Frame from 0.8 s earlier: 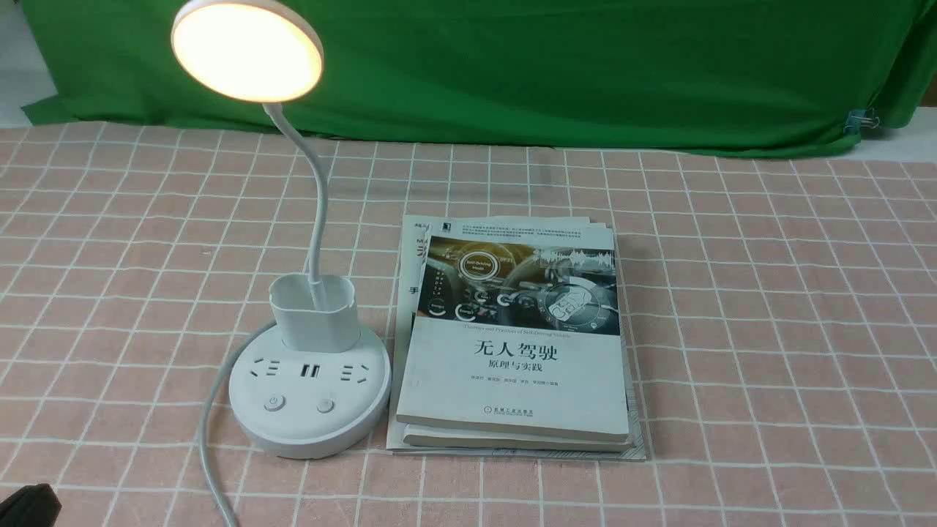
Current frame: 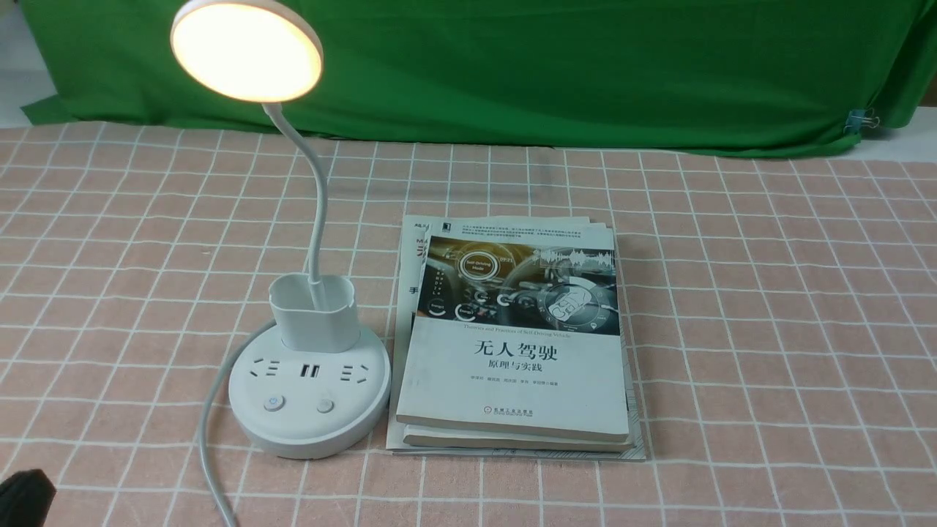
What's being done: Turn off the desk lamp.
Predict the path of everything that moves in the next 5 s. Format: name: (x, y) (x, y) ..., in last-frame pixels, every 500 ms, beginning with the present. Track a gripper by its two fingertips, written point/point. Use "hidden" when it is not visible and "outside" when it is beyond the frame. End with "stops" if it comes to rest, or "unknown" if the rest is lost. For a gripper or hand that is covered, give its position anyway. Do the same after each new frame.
robot's left gripper: (23, 504)/(24, 504) outside (141, 462)/(142, 462) (321, 427)/(321, 427) (331, 401)/(332, 402) (323, 394)/(323, 395) (324, 407)/(325, 407) (329, 392)/(330, 392) (323, 383)/(324, 383) (241, 430)/(241, 431) (213, 454)/(213, 454)

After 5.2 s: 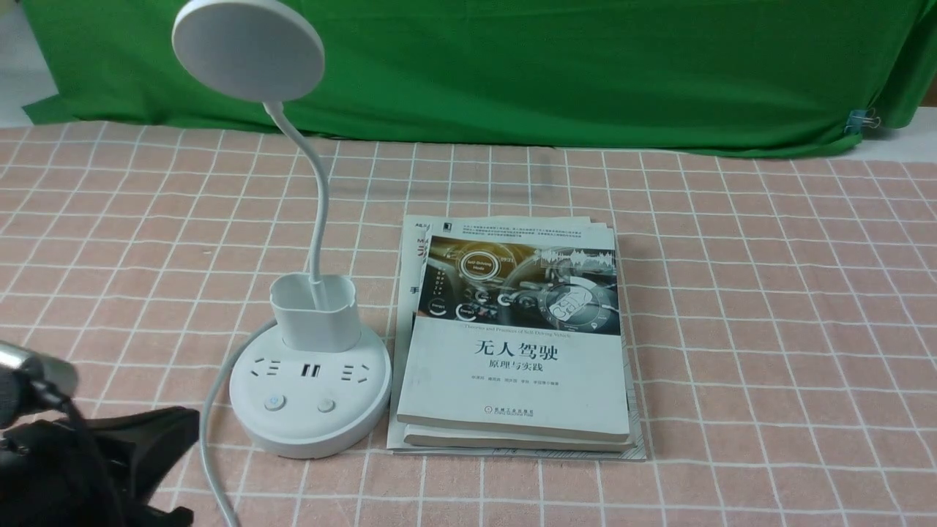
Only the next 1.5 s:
robot's left gripper: (192, 432)/(193, 432) (16, 491)/(17, 491) (26, 516)/(27, 516) (26, 516)/(27, 516)

